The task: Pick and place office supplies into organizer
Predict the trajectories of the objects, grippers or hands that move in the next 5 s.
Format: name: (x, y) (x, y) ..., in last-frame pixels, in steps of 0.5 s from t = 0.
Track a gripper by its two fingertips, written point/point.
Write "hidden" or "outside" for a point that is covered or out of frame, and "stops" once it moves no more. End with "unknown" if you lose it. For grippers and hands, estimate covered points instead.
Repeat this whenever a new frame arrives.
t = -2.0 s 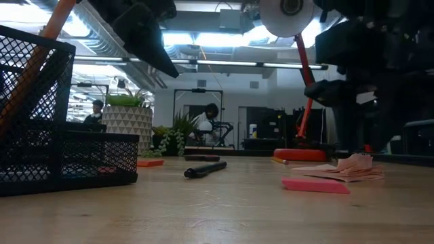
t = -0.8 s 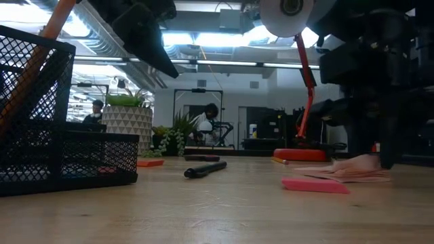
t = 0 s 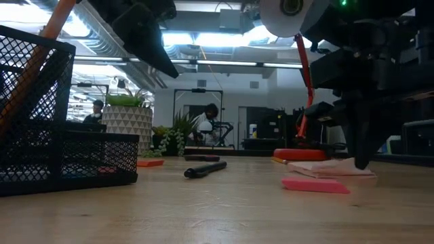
pale pink sticky note pad: (332, 169) (329, 160) (307, 116) (285, 80) (273, 74) (261, 68) (249, 62) (239, 52) (234, 46) (231, 44) (225, 44)
robot's left gripper: (177, 76)/(177, 76) (177, 76)/(177, 76) (185, 68)/(185, 67) (194, 64)/(194, 64) (210, 52)/(212, 46) (209, 60)/(213, 46) (216, 51)/(220, 36) (216, 51)/(221, 36) (219, 45)/(224, 30) (221, 41)/(222, 34) (221, 35)/(221, 34)
robot's right gripper: (360, 169)/(359, 169) (357, 160)/(357, 160) (328, 107)/(328, 107) (306, 76)/(306, 76) (289, 64)/(289, 64) (271, 61)/(271, 61) (266, 59)/(266, 59) (257, 49)/(257, 49) (252, 43)/(252, 43) (249, 39)/(249, 39) (249, 39)/(249, 39)

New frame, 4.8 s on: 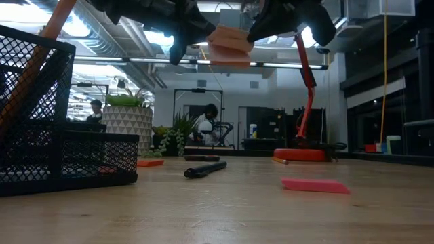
pale pink sticky note pad: (230, 45) (218, 41) (206, 36) (179, 36) (140, 41) (98, 62) (81, 95) (70, 103) (62, 113) (58, 123) (54, 129)
robot's left gripper: (221, 37)/(222, 36) (219, 24)/(219, 24) (200, 22)/(200, 22) (180, 20)/(180, 20) (137, 21)/(137, 20) (91, 44)/(91, 44) (74, 76)/(74, 76) (58, 85)/(58, 84) (51, 100)/(51, 100) (43, 110)/(44, 109) (39, 115)/(42, 109)
robot's right gripper: (249, 39)/(249, 39) (252, 44)/(249, 39) (263, 55)/(258, 49) (275, 78)/(275, 78) (272, 95)/(272, 95) (260, 82)/(260, 82) (248, 65)/(248, 65) stops

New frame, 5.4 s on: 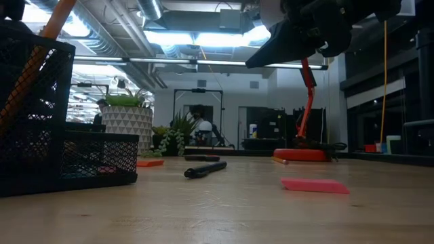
robot's left gripper: (52, 114)/(56, 103) (79, 87)/(81, 78) (121, 65)/(122, 62) (143, 81)/(143, 81) (151, 90)/(151, 90) (151, 93)/(151, 93) (145, 101)/(145, 101) (154, 113)/(155, 113) (152, 135)/(157, 132) (154, 154)/(166, 153) (149, 166)/(163, 166)
robot's right gripper: (247, 64)/(247, 64) (245, 55)/(245, 55) (246, 50)/(246, 50) (256, 85)/(256, 85) (265, 103)/(265, 103) (265, 103)/(265, 103) (262, 102)/(262, 102) (262, 103)/(262, 103) (262, 103)/(262, 103) (266, 107)/(266, 107) (276, 123)/(276, 123)

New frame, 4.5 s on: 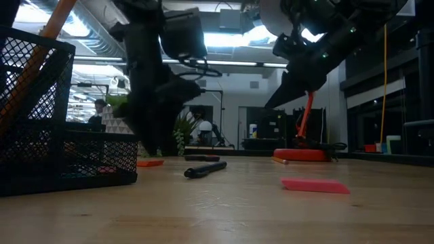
orange eraser: (149, 163) (153, 160) (156, 157) (157, 157) (158, 157) (160, 128) (161, 99) (158, 78) (147, 69) (137, 61) (115, 101)
robot's left gripper: (154, 154)/(166, 153) (149, 166)/(163, 166) (151, 166)/(164, 166) (154, 165)/(165, 166) (158, 164)/(167, 165) (162, 162)/(163, 162) (170, 116)/(170, 116) (152, 88)/(152, 88) (142, 84)/(141, 83) (130, 75)/(128, 74) (109, 114)/(107, 113)
robot's right gripper: (266, 107)/(266, 107) (276, 123)/(276, 123) (276, 123)/(276, 123) (276, 123)/(276, 123) (276, 123)/(276, 123) (276, 123)/(276, 123) (276, 123)/(276, 123) (272, 119)/(272, 119) (266, 112)/(266, 112) (265, 110)/(265, 110) (263, 106)/(263, 106)

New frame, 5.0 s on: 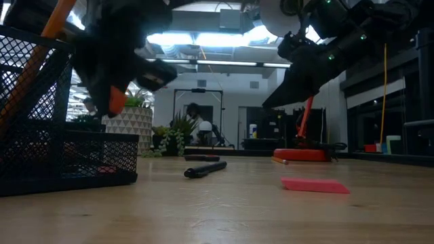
orange eraser: (115, 101) (105, 115) (99, 124) (102, 125) (107, 132) (109, 147) (111, 161) stops
robot's left gripper: (109, 114)/(107, 113) (97, 123)/(95, 122) (92, 141)/(90, 140) (96, 141)/(94, 140) (107, 142)/(99, 140) (112, 140)/(97, 136) (144, 105)/(133, 103) (172, 73)/(172, 73) (180, 61)/(180, 61) (179, 52)/(179, 52) (181, 48)/(180, 48)
robot's right gripper: (263, 106)/(263, 106) (262, 103)/(262, 103) (261, 102)/(261, 102) (261, 102)/(261, 102) (261, 102)/(261, 102) (261, 102)/(261, 102) (261, 102)/(261, 102) (261, 100)/(261, 100) (267, 98)/(267, 98) (307, 72)/(307, 72) (342, 61)/(342, 61)

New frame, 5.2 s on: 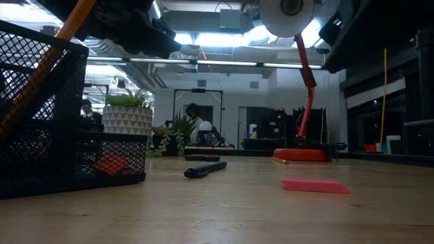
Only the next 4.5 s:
pink eraser: (315, 185) (315, 185) (315, 185) (315, 185) (315, 185) (311, 184) (303, 182) (302, 182) (300, 182) (291, 178)
robot's left gripper: (179, 46)/(179, 46) (177, 53)/(176, 53) stops
robot's right gripper: (336, 66)/(336, 66) (332, 121)/(322, 124) (335, 174)/(316, 168) (336, 196)/(320, 188) (337, 202)/(314, 189) (326, 202)/(312, 193) (326, 204)/(318, 198) (324, 201)/(320, 198) (314, 185)/(309, 182) (304, 176)/(300, 174)

